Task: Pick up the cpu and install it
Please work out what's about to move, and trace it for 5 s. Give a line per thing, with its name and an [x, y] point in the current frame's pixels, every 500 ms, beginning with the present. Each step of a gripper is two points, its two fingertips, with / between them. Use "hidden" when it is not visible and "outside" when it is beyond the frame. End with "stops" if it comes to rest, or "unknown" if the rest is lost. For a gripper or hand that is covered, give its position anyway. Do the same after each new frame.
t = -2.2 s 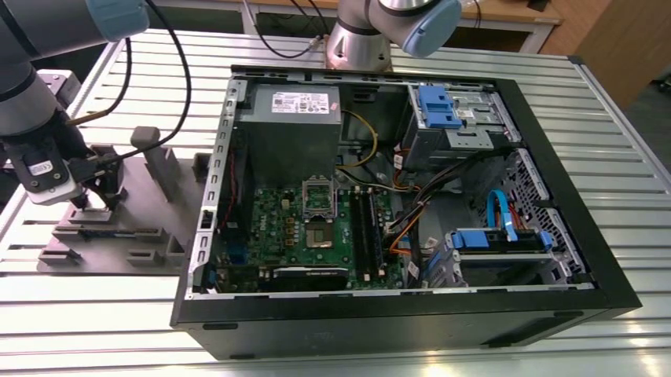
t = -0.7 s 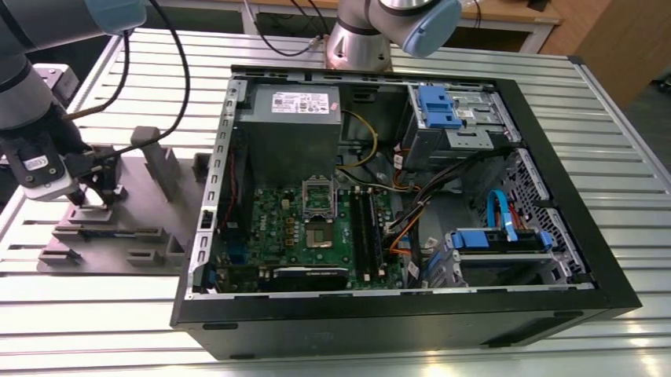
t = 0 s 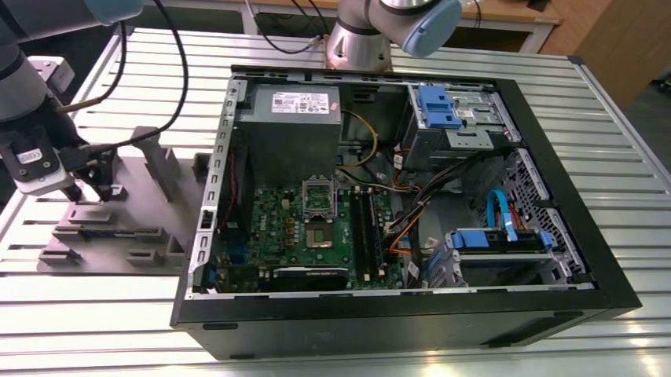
square silver CPU chip: [90, 195] [86, 190] [85, 188] [84, 187] [83, 187] [83, 186] [82, 186] [81, 184] [79, 182] stops
gripper: [109, 205]/[82, 205] [106, 201]/[78, 201] [103, 197]/[75, 198] [103, 197]/[74, 197] [102, 197]/[74, 197] [101, 195]/[73, 196] [101, 195]/[72, 195] [100, 194]/[72, 195] [99, 192]/[70, 193] stops

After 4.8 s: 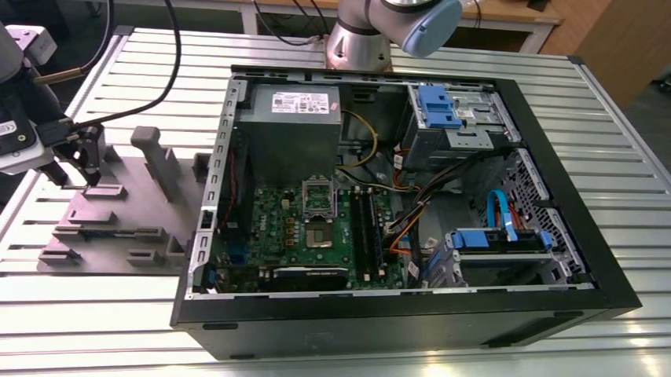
square silver CPU chip: [77, 179] [75, 178] [74, 176] [73, 175] [71, 174] [71, 172] [70, 172] [69, 171] [67, 169] [65, 166] [63, 164]
gripper: [96, 189]/[67, 190] [96, 189]/[67, 190] [95, 188]/[66, 189] [94, 186]/[64, 187] [92, 184]/[62, 184] [90, 182]/[60, 182] [90, 182]/[60, 182] [90, 182]/[60, 182] [88, 180]/[58, 180] stops

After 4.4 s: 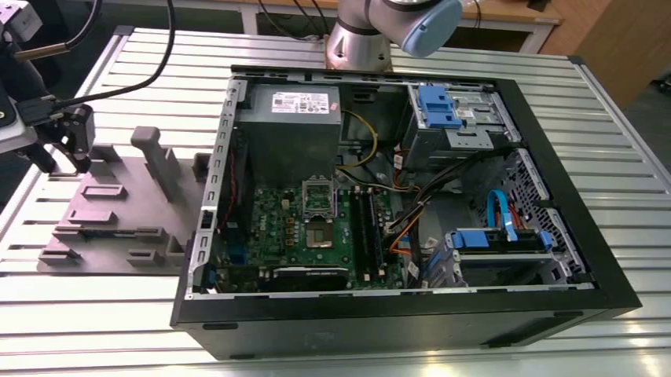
square silver CPU chip: [65, 167] [64, 165] [62, 163] [61, 161] [60, 159] [57, 157] [55, 154] [53, 151] [50, 149] stops
gripper: [86, 177]/[56, 178] [85, 176]/[55, 177] [85, 176]/[55, 177] [84, 175]/[53, 176] [81, 172]/[50, 172] [78, 167]/[46, 167] [73, 162]/[41, 162] stops

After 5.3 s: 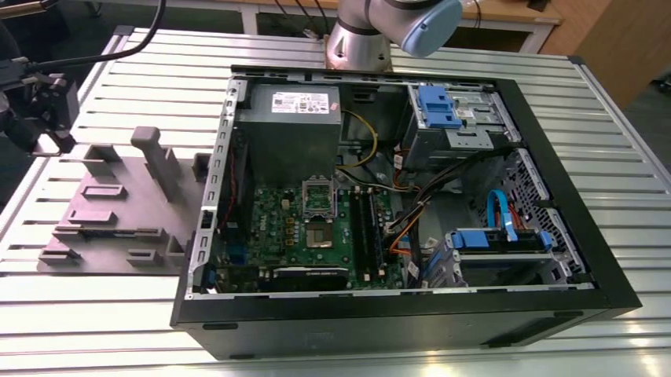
square silver CPU chip: [47, 146] [43, 141] [39, 136] [37, 133] stops
gripper: [70, 158]/[37, 158] [65, 152]/[31, 153] [62, 148]/[27, 148] [59, 145]/[25, 145] stops

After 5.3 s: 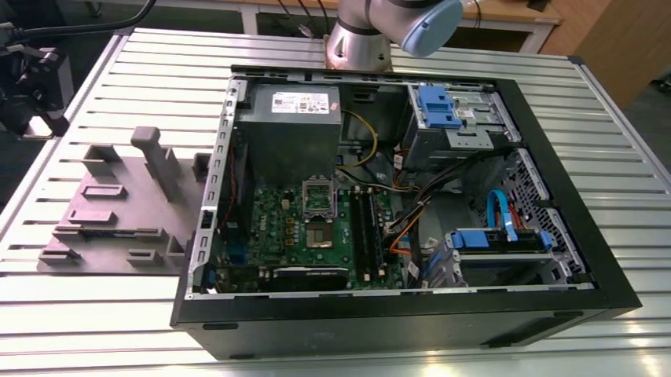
square silver CPU chip: [39, 128] [40, 127] [41, 126] [42, 126] [43, 125] [49, 125] [60, 125] [71, 126] [83, 126] [95, 126] [105, 127]
gripper: [61, 140]/[25, 140] [66, 140]/[31, 140] [67, 140]/[32, 140] [66, 139]/[30, 139] [64, 137]/[29, 137] [69, 137]/[33, 137] [79, 137]/[44, 137] [92, 137]/[57, 137] [106, 137]/[71, 137] [119, 137]/[85, 137] [127, 137]/[93, 137]

